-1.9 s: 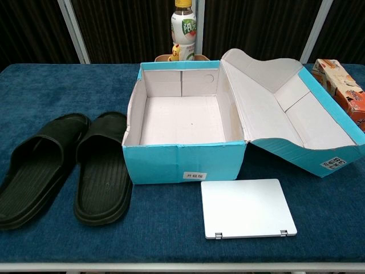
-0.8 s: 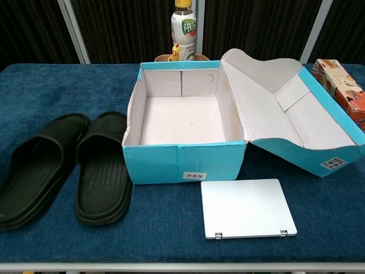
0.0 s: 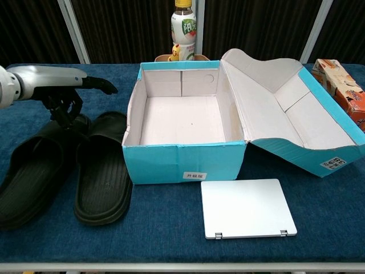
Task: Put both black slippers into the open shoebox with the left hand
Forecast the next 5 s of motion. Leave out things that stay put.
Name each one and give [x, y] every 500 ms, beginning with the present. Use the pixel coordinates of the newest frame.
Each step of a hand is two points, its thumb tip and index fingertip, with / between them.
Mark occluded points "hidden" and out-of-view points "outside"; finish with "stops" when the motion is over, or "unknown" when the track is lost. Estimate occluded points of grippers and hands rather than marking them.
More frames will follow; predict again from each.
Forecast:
black slipper: [104, 168] [104, 168] [97, 160] [82, 97] [146, 61] [196, 66] [208, 84] [210, 94] [208, 104] [206, 112] [209, 114]
left robot hand: [88, 140]/[117, 92] [98, 151]/[124, 110] [95, 134]/[113, 108] [70, 69]/[84, 44] [133, 38]/[142, 11] [184, 45]/[189, 21] [195, 66]/[198, 42] [195, 81]/[196, 51] [193, 97]/[193, 67] [190, 105]/[192, 75] [194, 105]/[200, 69]

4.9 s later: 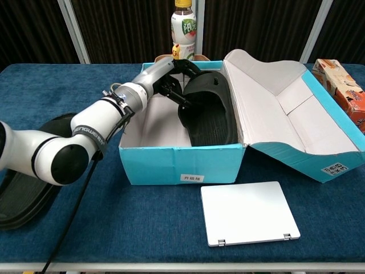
black slipper: [39, 170] [39, 170] [39, 170] [39, 170] [38, 170] [28, 156] [63, 76] [125, 44] [162, 68] [163, 91] [162, 104]
left robot hand: [194, 106]/[201, 74] [192, 101]/[194, 49] [102, 100]/[115, 48] [31, 114]/[53, 64] [31, 150]/[58, 112] [20, 134]/[46, 108] [50, 62]/[72, 40] [109, 33]/[123, 7] [146, 54]/[155, 23] [150, 79]/[158, 50] [149, 95]/[156, 69]

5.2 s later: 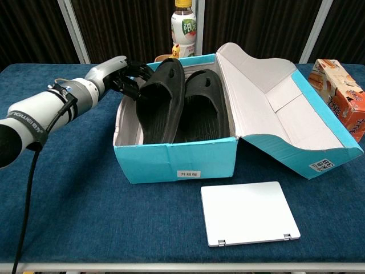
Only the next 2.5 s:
left robot hand: [148, 99]/[155, 75] [152, 109]/[159, 71] [155, 101]/[163, 54] [152, 85]/[172, 54] [162, 94]/[180, 75] [149, 84]/[167, 56]

